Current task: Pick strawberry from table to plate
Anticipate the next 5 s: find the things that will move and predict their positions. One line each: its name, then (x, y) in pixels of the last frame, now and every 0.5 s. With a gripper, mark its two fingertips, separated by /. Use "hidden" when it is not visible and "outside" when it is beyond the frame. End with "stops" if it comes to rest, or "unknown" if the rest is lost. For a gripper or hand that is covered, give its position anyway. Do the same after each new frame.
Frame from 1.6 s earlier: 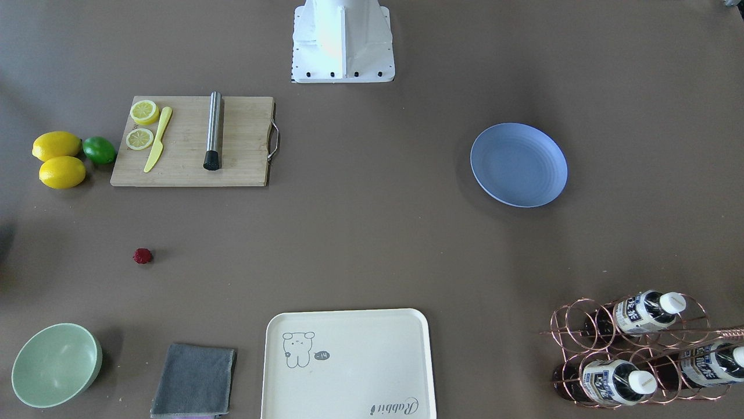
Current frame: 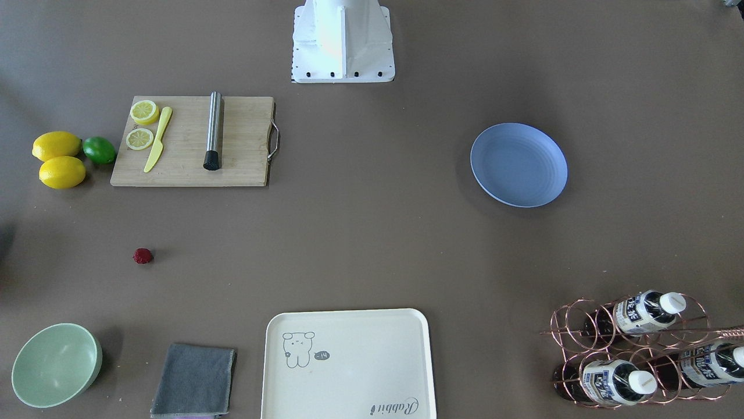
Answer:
blue plate: (518, 165) (518, 165) (518, 165) (518, 165) (518, 165) (518, 165) (518, 165) (518, 165) (518, 165) (511, 166) (496, 167)
robot's left gripper: outside outside outside outside (738, 191)/(692, 176) (645, 191)/(607, 181) (596, 187)/(562, 176) (580, 180)/(553, 170) (568, 178)/(549, 170) (556, 172)/(555, 172) (529, 185)/(528, 185)

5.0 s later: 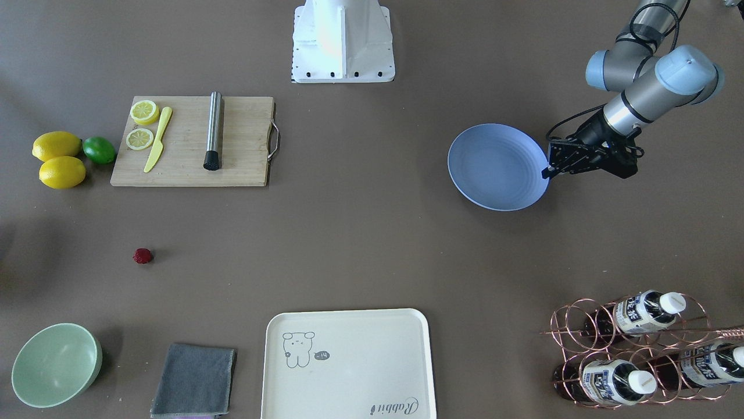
blue plate: (499, 166) (453, 183) (408, 199) (362, 216) (351, 216) stops
robot's left gripper: (533, 184)/(532, 183) (472, 207)/(470, 207) (421, 218)/(420, 217) (408, 221)/(407, 221) (405, 219)/(397, 216) (485, 231)/(448, 220) (614, 232)/(571, 216) outside/(730, 182) outside outside outside
robot's right gripper: outside outside outside outside outside outside outside outside outside (77, 247)/(28, 249) (147, 264)/(101, 265)

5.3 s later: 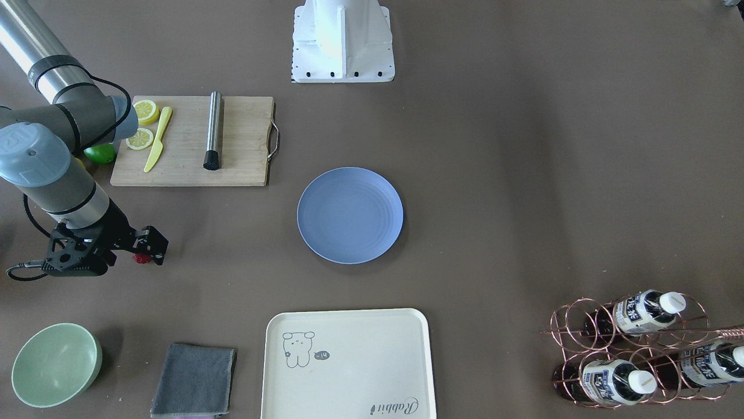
red strawberry: (143, 256) (143, 256) (158, 255) (175, 255) (192, 254) (267, 232) (325, 214) (343, 209) (347, 211) stops
robot's right gripper: (161, 262)/(116, 263) (163, 262)/(122, 263) (161, 262)/(125, 262) (157, 259)/(133, 259) (184, 258)/(169, 257) (280, 240)/(266, 236) (338, 212)/(325, 208) (351, 211)/(338, 207) (350, 212)/(337, 208) (360, 216)/(327, 207) (332, 242)/(291, 231)

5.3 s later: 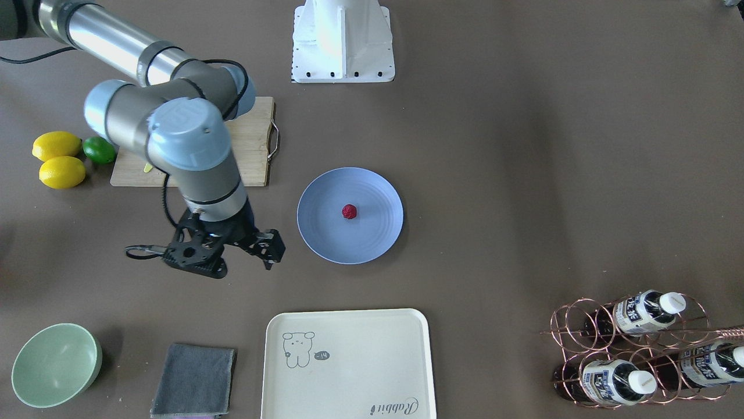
robot's right gripper: (269, 265)/(223, 254) (52, 260)/outside outside outside outside stops

